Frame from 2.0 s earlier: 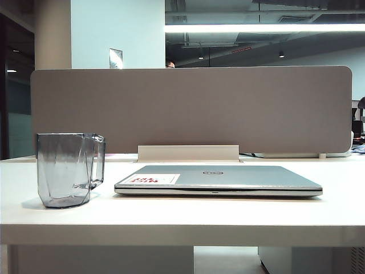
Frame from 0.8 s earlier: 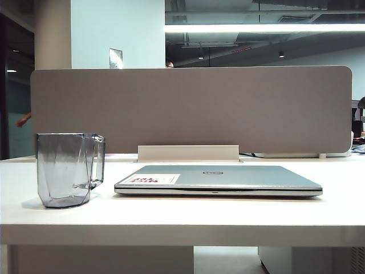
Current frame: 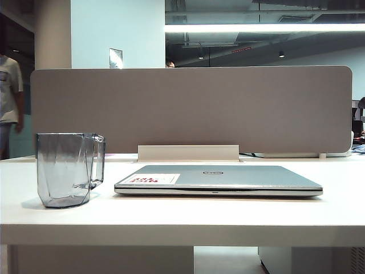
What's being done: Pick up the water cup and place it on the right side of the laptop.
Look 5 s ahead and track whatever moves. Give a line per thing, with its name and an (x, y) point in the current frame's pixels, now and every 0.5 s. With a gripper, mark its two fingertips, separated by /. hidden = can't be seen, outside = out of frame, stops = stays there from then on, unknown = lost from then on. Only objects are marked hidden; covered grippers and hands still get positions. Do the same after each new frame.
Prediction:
robot's right gripper: outside outside (322, 42)/(323, 42) (254, 82)/(255, 83) (213, 102)/(213, 102) (192, 113)/(192, 113) (146, 123)/(153, 126) (112, 140)/(121, 142) (109, 145)/(118, 146) (106, 157)/(115, 158) (98, 157)/(117, 160)

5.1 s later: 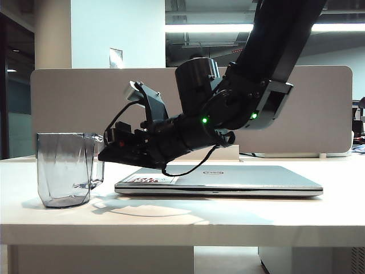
clear glass mug: (67, 169) (67, 168) (67, 166) (67, 163) (73, 116) (157, 73) (235, 77) (306, 99) (332, 121) (343, 132) (351, 143)
robot's right gripper: (100, 157)/(118, 160) (85, 157)/(104, 160) (91, 167)/(103, 168) (96, 163)/(98, 164) (104, 118)/(106, 119) (179, 82)/(180, 82) (254, 82)/(256, 82) (345, 101)/(346, 102) outside outside outside

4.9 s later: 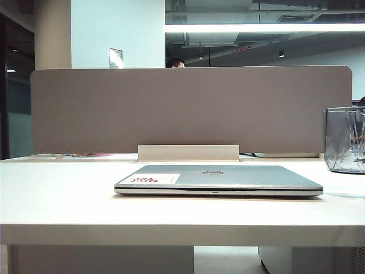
clear glass mug: (352, 140) (348, 151) (346, 158) (345, 163) (342, 162) stops

